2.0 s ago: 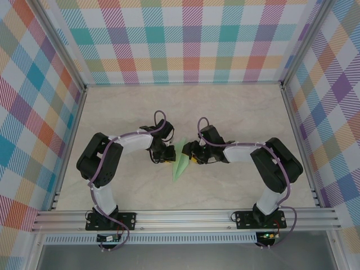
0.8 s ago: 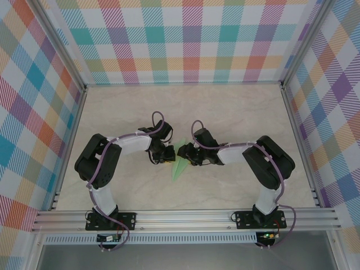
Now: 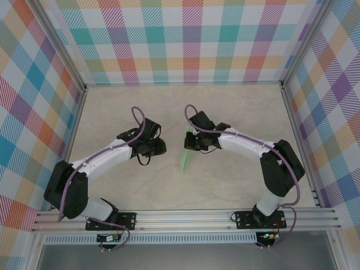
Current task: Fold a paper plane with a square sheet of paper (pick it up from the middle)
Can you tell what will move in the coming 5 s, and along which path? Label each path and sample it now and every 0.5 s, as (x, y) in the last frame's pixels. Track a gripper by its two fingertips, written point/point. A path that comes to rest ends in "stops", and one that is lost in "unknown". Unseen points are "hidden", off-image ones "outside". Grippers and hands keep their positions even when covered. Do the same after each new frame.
green folded paper: (188, 146) (214, 147) (196, 157) (189, 161) (187, 163) (187, 163) (188, 163) stops
robot's left gripper: (158, 150)/(163, 149) (139, 150)/(147, 147) (134, 150)/(142, 147) (134, 152)/(144, 148) (145, 157)/(154, 153) (157, 159)/(165, 155) (161, 162)/(170, 157) (169, 160)/(178, 156) (175, 160)/(182, 155) (181, 158)/(184, 156) (182, 155)/(182, 155)
robot's right gripper: (186, 146)/(186, 146) (211, 142)/(212, 142) (194, 155)/(196, 154) (176, 163)/(191, 158) (191, 157)/(196, 158) (189, 165)/(190, 165) (193, 166)/(194, 166) (194, 166)/(195, 167) (195, 166)/(195, 167) (194, 166)/(195, 167) (194, 163)/(197, 165)

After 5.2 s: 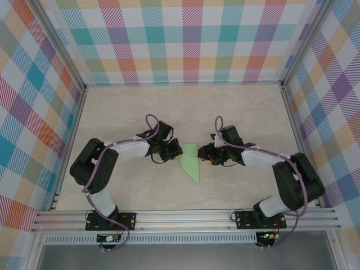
robot's left gripper: (182, 154)/(182, 154) (181, 153)/(181, 153) (181, 153)/(181, 153) (181, 153)/(181, 153) (180, 153)/(180, 153) (180, 153)/(180, 153) (179, 153)/(181, 152) (175, 154)/(182, 149) (177, 153)/(177, 153) (176, 152)/(176, 152) (170, 153)/(177, 149)
robot's right gripper: (197, 156)/(201, 159) (195, 166)/(203, 166) (191, 168)/(202, 164) (188, 174)/(198, 168) (186, 176)/(192, 171) (191, 174)/(195, 171) (193, 172)/(194, 172) (193, 173)/(193, 173) (192, 173)/(193, 172) (193, 174)/(195, 172) (192, 175)/(192, 174)

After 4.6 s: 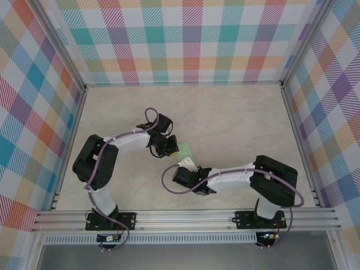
robot's left gripper: (176, 152)/(176, 152) (165, 151)/(175, 146) (157, 151)/(169, 145) (161, 153)/(170, 147) (163, 155)/(171, 150) (168, 157)/(174, 153) (179, 154)/(183, 151) (190, 159)/(194, 157) (192, 158)/(197, 156) stops
robot's right gripper: (193, 174)/(195, 173) (190, 174)/(191, 174) (191, 174)/(191, 174) (191, 173)/(191, 173) (191, 175)/(192, 175) (194, 174)/(195, 174) (194, 173)/(195, 174) (194, 173)/(195, 173) (194, 173)/(195, 173) (193, 168)/(196, 170) (192, 166)/(195, 168)

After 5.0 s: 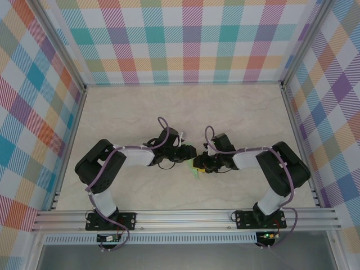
robot's right gripper: (192, 166)/(195, 168) (192, 166)/(193, 167) (191, 167)/(191, 168) (191, 167)/(191, 167) (191, 167)/(191, 167) (190, 167)/(192, 168) (191, 171)/(192, 172) (192, 172)/(194, 173) (194, 173)/(195, 174) stops

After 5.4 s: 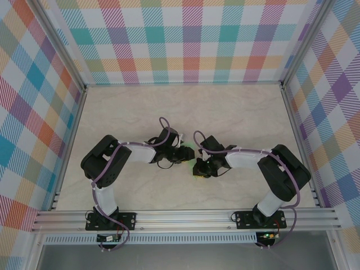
robot's right gripper: (194, 175)/(196, 175) (191, 167)/(192, 168) (188, 170)/(189, 171) (190, 173)/(191, 174) (193, 178)/(194, 178) (192, 175)/(194, 175) (187, 168)/(188, 168) (189, 170)/(190, 171) stops

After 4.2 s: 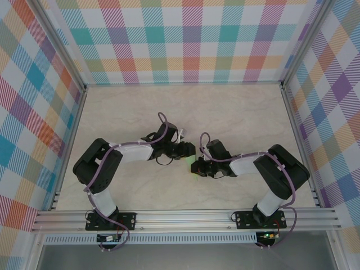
robot's left gripper: (190, 155)/(196, 153) (190, 158)/(196, 156) (189, 157)/(195, 155) (186, 150)/(192, 147) (181, 142)/(187, 139) (174, 131)/(179, 129) (187, 149)/(191, 148) (189, 156)/(193, 155) stops
robot's right gripper: (190, 171)/(191, 172) (190, 172)/(191, 172) (190, 172)/(191, 172) (190, 172)/(191, 172) (190, 172)/(191, 172) (190, 172)/(191, 172) (190, 171)/(191, 172) (191, 172)/(192, 172) (187, 168)/(189, 169) (192, 175)/(193, 175) (198, 183)/(199, 183)

